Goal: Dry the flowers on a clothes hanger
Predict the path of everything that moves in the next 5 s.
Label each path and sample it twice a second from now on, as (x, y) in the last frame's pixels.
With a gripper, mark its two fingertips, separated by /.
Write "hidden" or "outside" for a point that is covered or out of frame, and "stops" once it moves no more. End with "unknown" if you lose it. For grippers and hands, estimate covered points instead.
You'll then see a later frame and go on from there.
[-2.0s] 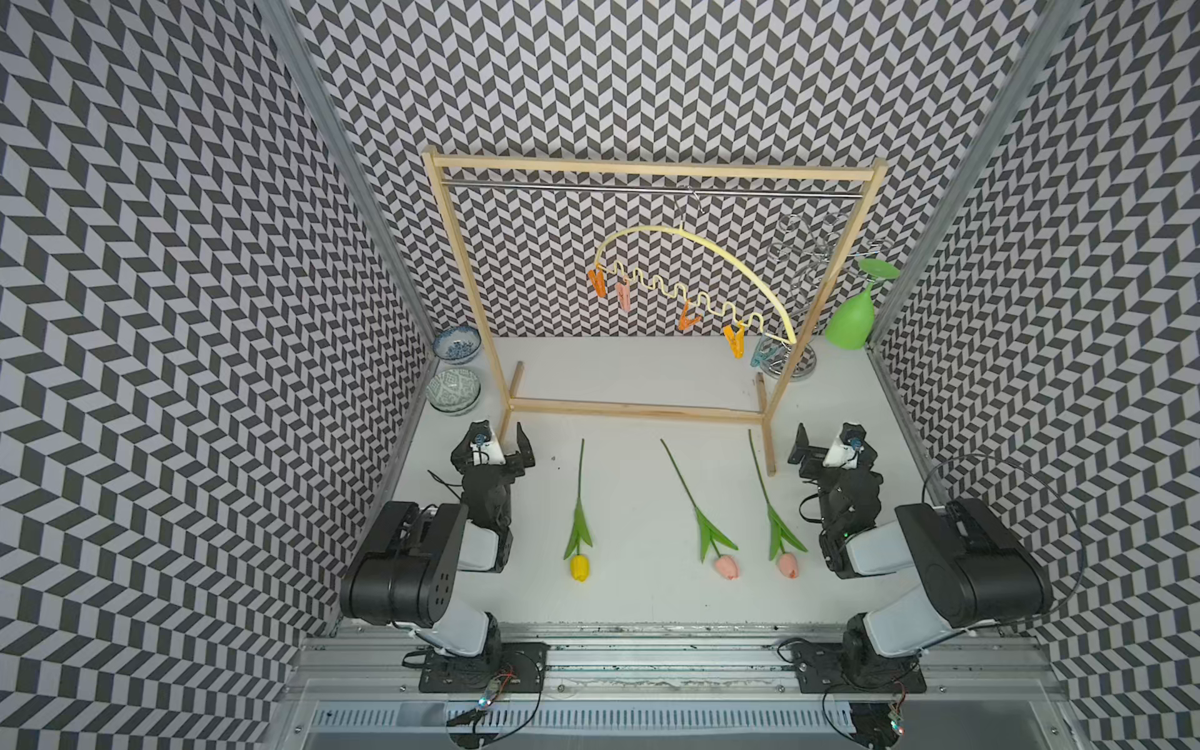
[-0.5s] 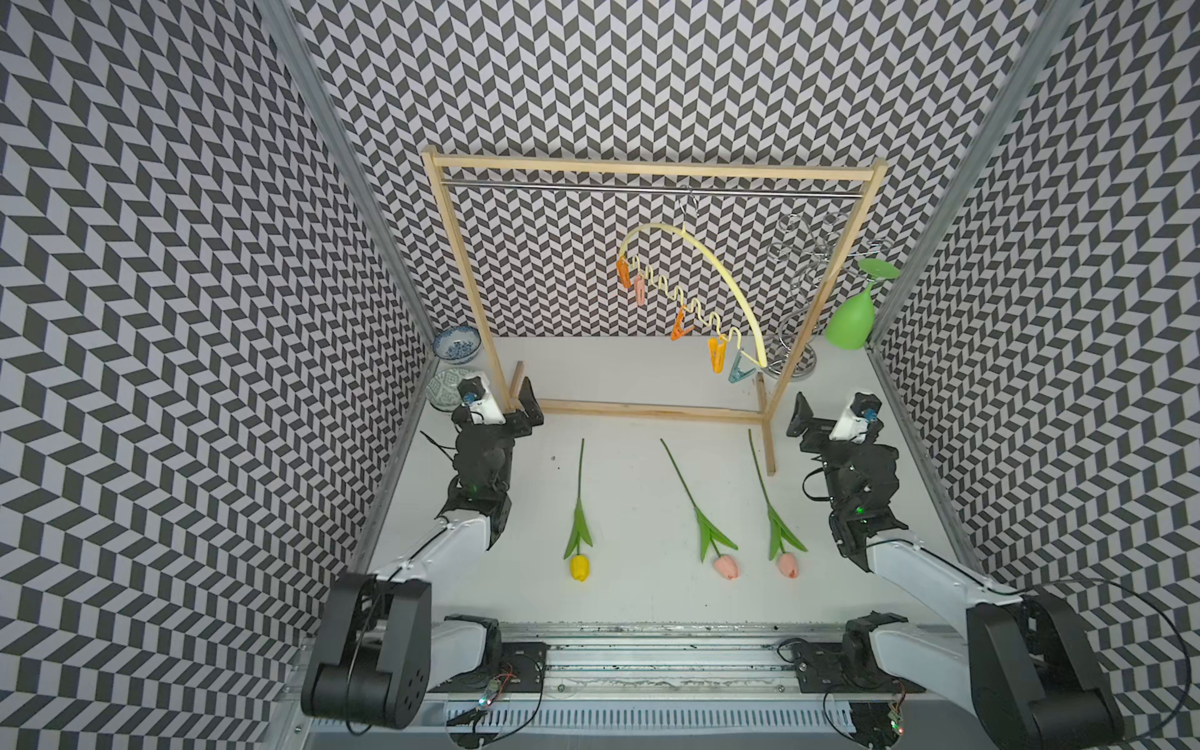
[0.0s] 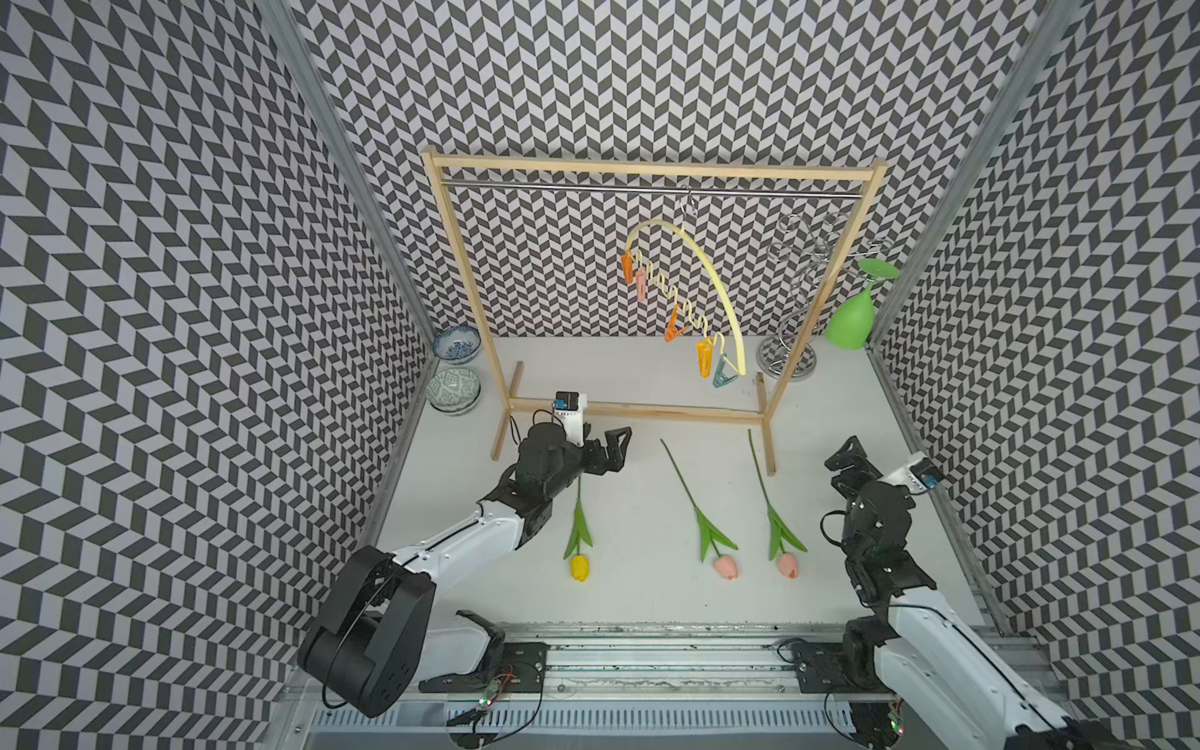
pink tulip: (776, 519) (776, 519) (776, 519) (776, 519) (776, 519) (776, 519) (776, 519) (774, 518) (760, 511) (746, 484) (720, 450)
robot's left gripper: (588, 426)/(628, 429) (528, 458)/(562, 434) (547, 459)/(576, 441) (549, 455)/(575, 438) (553, 454)/(576, 440) (554, 454)/(575, 440) (556, 453)/(574, 441) (556, 453)/(574, 442) (557, 453)/(575, 442) (558, 439)/(582, 428) (544, 387)/(567, 374)
robot's right gripper: (852, 438)/(888, 473) (782, 437)/(812, 448) (753, 460)/(768, 462) (759, 469)/(766, 470) (755, 482)/(761, 482) (754, 487)/(766, 486) (753, 490)/(764, 490) (754, 493)/(762, 493) (748, 492)/(750, 492) (749, 453)/(750, 453) (712, 419)/(713, 419)

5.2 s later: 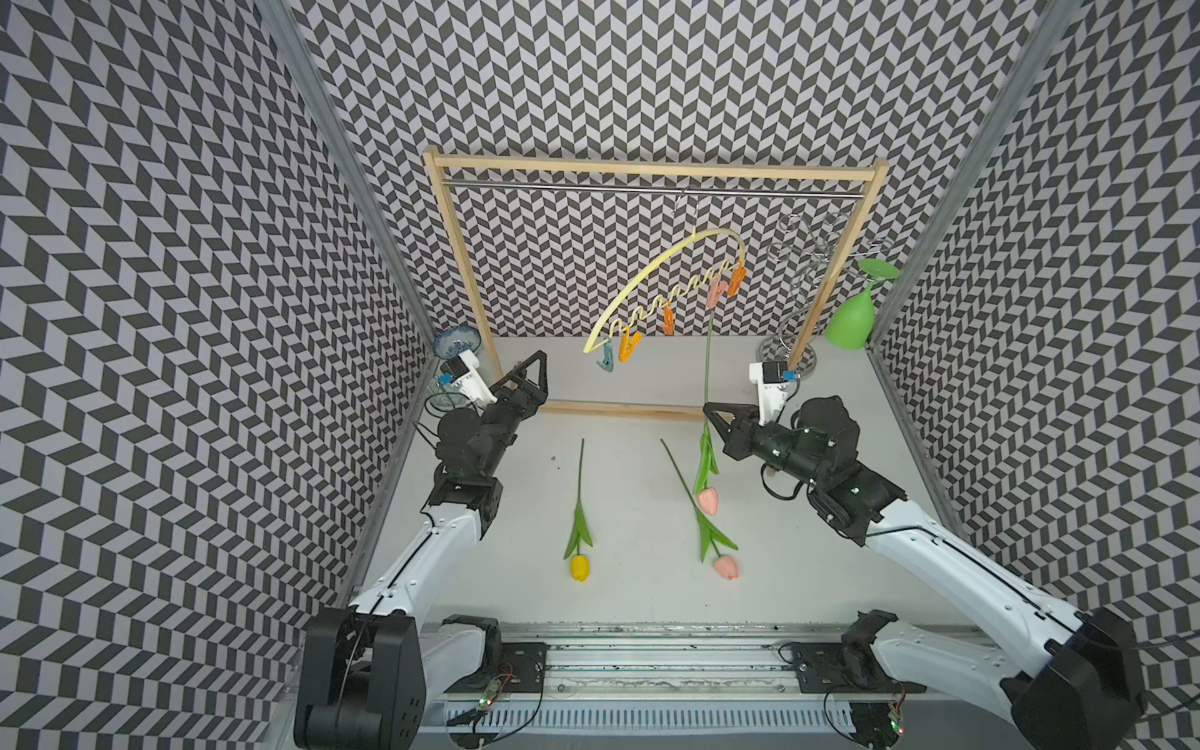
pink tulip: (707, 437) (684, 433) (684, 422) (672, 416) (664, 412) (679, 420) (709, 431) (715, 433) (716, 433) (715, 434) (712, 445)
robot's left gripper: (526, 367)/(545, 354) (581, 352)/(605, 350) (614, 375)/(645, 388) (549, 383)/(575, 379) (561, 325)/(582, 317) (619, 341)/(647, 348) (651, 346)/(680, 366) (678, 356)/(697, 384) (688, 363)/(706, 392) (698, 364)/(708, 380) (704, 363)/(710, 373)
robot's right gripper: (704, 408)/(705, 408) (682, 401)/(683, 401) (680, 394)/(681, 394) (667, 389)/(668, 389) (659, 384)/(660, 383) (673, 392)/(675, 391) (701, 404)/(703, 403) stops

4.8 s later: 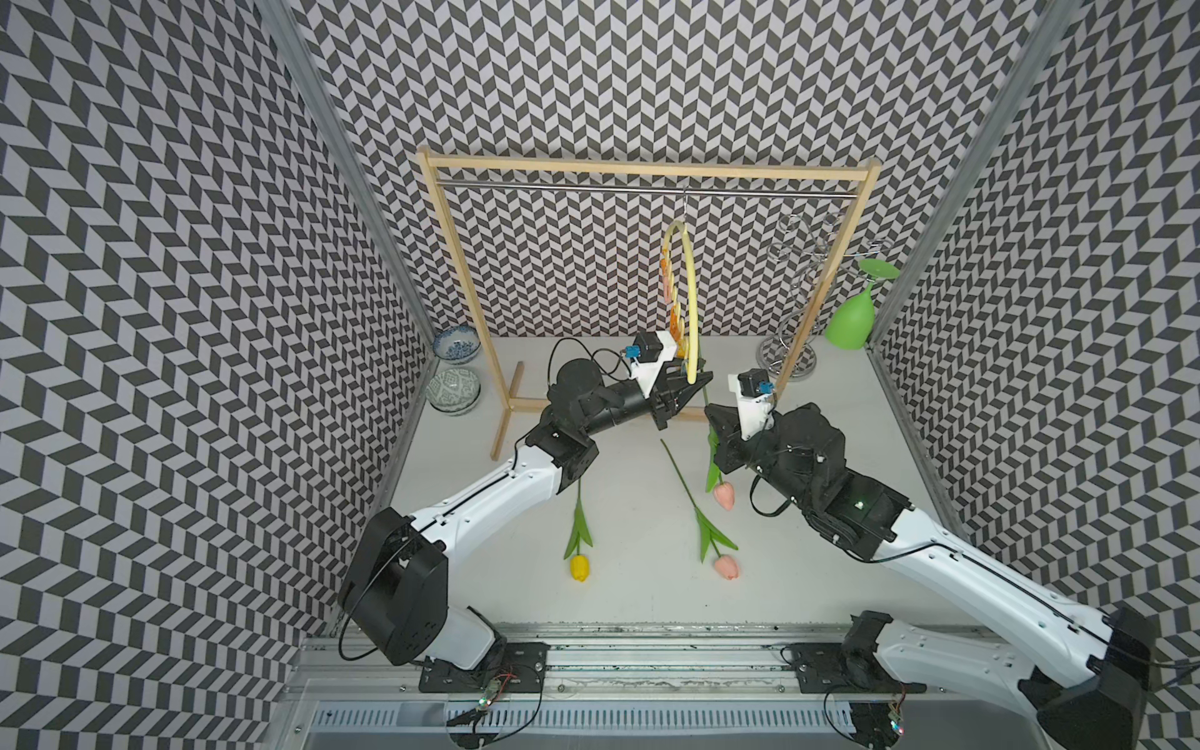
pink tulip: (714, 435) (708, 459) (695, 459) (692, 448) (685, 441) (679, 434) (685, 426) (696, 412) (669, 403) (661, 405) (651, 403)
robot's left gripper: (704, 362)/(712, 374) (706, 361)/(712, 369) (712, 361)/(718, 369) (713, 359)/(719, 367) (714, 359)/(720, 367) (715, 359)/(724, 370) (712, 358)/(729, 379) (709, 362)/(730, 385) (687, 366)/(722, 397) (639, 402)/(680, 425) (572, 455)/(615, 452)
robot's right gripper: (706, 410)/(707, 409) (711, 437)/(712, 436) (697, 426)/(698, 426) (700, 418)/(701, 417) (691, 410)/(691, 409) (690, 409)/(691, 409) (693, 410)/(694, 410) (703, 409)/(712, 407) (710, 415)/(722, 412) (703, 463)/(725, 458) (688, 495)/(707, 489)

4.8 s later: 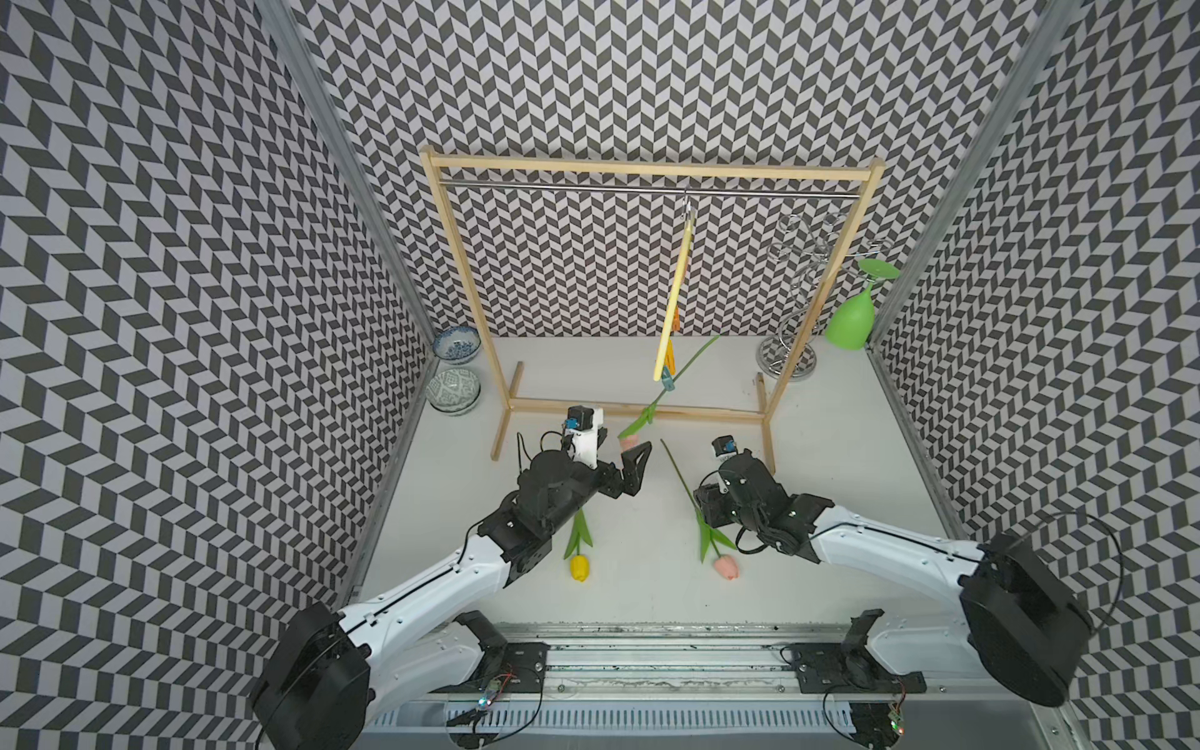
pink tulip: (654, 401) (646, 407) (639, 401) (630, 401) (625, 393) (621, 388) (618, 387) (652, 382) (679, 398) (727, 400) (738, 393)
pink tulip: (705, 523) (705, 523) (705, 523) (708, 523) (705, 507) (683, 506) (661, 493) (674, 480) (694, 476) (713, 466) (729, 452)
robot's left gripper: (607, 431)/(649, 445) (561, 475)/(601, 465) (562, 466)/(603, 458) (564, 464)/(605, 457) (553, 465)/(593, 455) (542, 467)/(581, 453) (542, 468)/(582, 454) (545, 465)/(586, 454) (568, 433)/(608, 428) (638, 360)/(672, 366) (688, 330)/(720, 344)
robot's right gripper: (694, 495)/(716, 489) (687, 497)/(701, 492) (683, 495)/(690, 493) (689, 497)/(690, 497) (689, 455)/(690, 455) (667, 491)/(668, 490) (635, 448)/(636, 447) (664, 442)/(665, 442) (687, 438)/(688, 438) (708, 431)/(709, 431) (737, 414)/(739, 414)

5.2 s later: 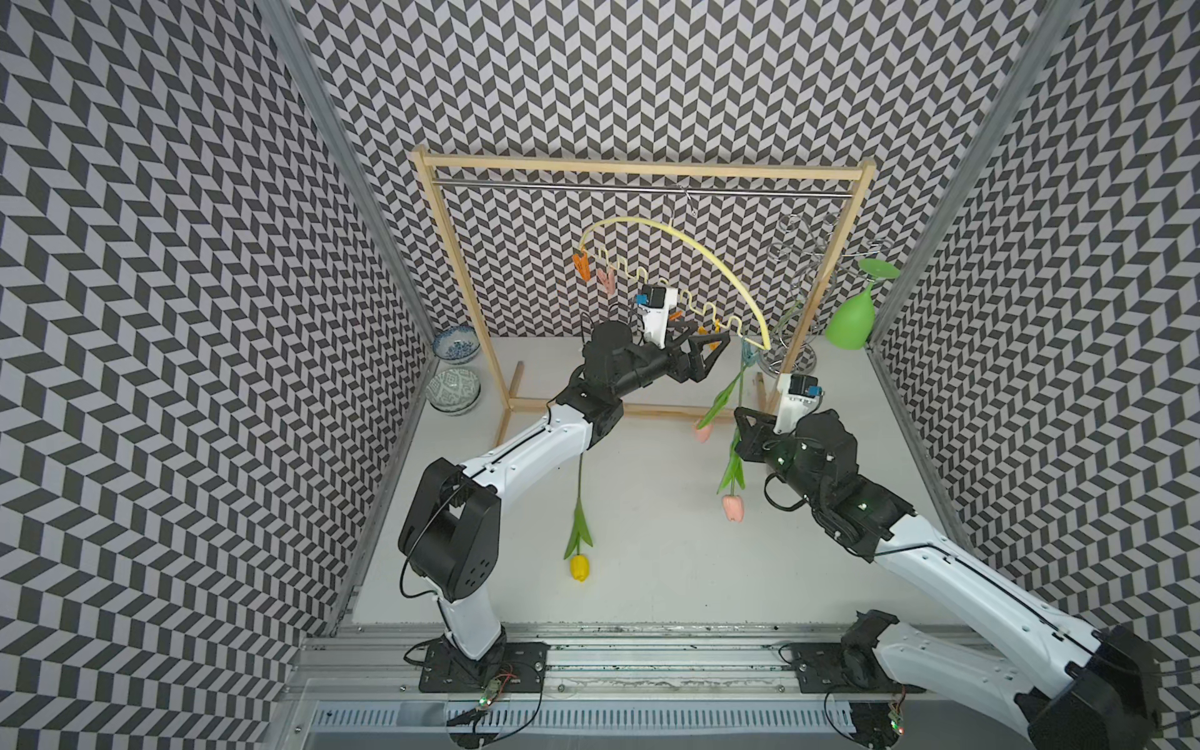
pink tulip: (727, 392) (724, 405) (716, 390) (718, 388) (720, 396) (715, 399) (722, 392) (743, 407) (754, 403) stops
pink tulip: (735, 446) (727, 442) (724, 441) (713, 429) (705, 422) (703, 419) (705, 416) (707, 408) stops
yellow clothes hanger with pegs: (675, 283) (688, 291) (675, 283) (651, 285) (673, 281) (678, 283) (664, 285) (669, 282) (675, 279) (667, 280) (663, 283)
robot's right gripper: (737, 411)/(738, 411) (728, 405)/(730, 406) (724, 404)/(725, 404) (717, 394)/(718, 394) (706, 392)/(707, 393) (707, 386)/(708, 386) (712, 383)/(712, 383) (713, 376)/(714, 377) stops

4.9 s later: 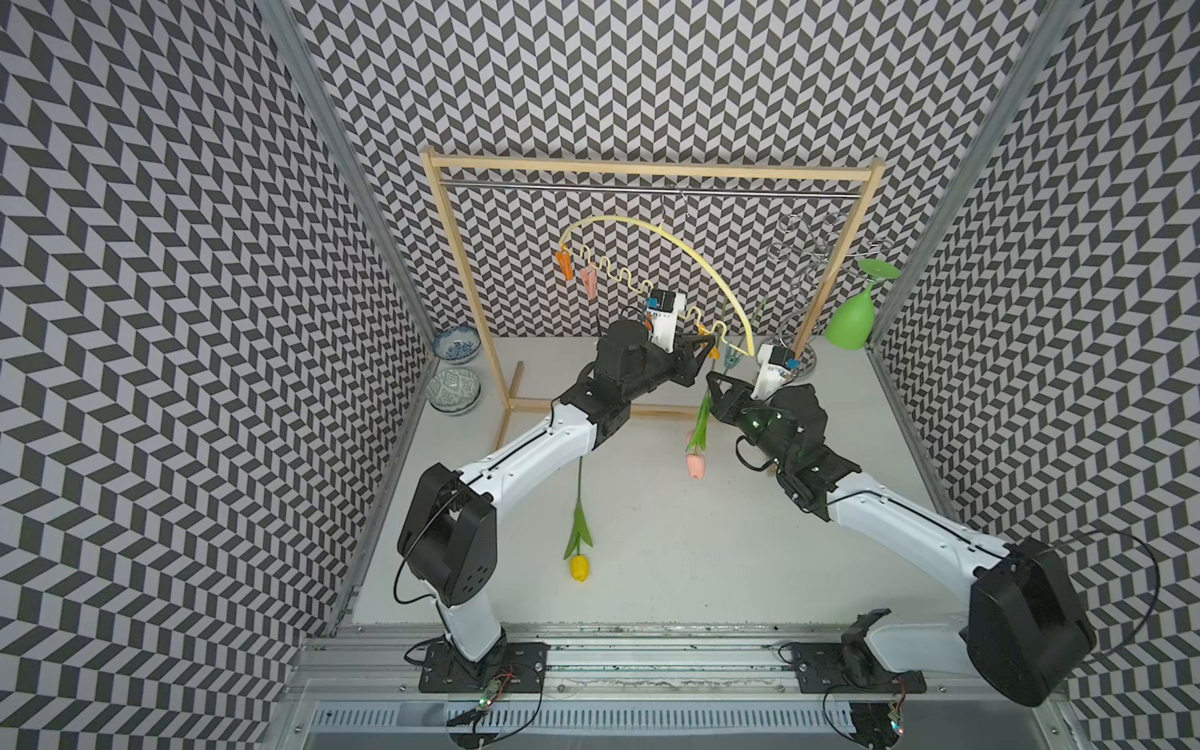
pink tulip: (756, 409) (754, 409) (734, 399) (730, 393) (731, 386) (728, 384) (729, 384) (723, 392) (716, 398) (711, 404) (703, 403)
pink tulip: (705, 403) (705, 402) (698, 379) (698, 384) (710, 379) (702, 378) (698, 377) (696, 387) (693, 387) stops
yellow tulip: (579, 523) (579, 523) (579, 523) (579, 523) (579, 523) (579, 523) (579, 523) (606, 534) stops
robot's left gripper: (705, 337)/(715, 340) (706, 337)/(715, 340) (701, 336)/(718, 341) (690, 360)/(709, 365) (665, 370)/(703, 379) (580, 431)/(625, 424) (550, 512)/(588, 493) (594, 537)/(628, 521) (596, 533)/(629, 513) (510, 495)/(535, 460) (508, 481)/(535, 450)
robot's right gripper: (709, 374)/(710, 374) (711, 370)/(712, 370) (706, 367)/(717, 371) (712, 372)/(724, 376) (720, 386)/(733, 387) (713, 418)/(729, 415) (663, 467)/(680, 460) (654, 469)/(671, 462) (645, 479)/(663, 474) (595, 513)/(615, 507) (585, 517)/(601, 512)

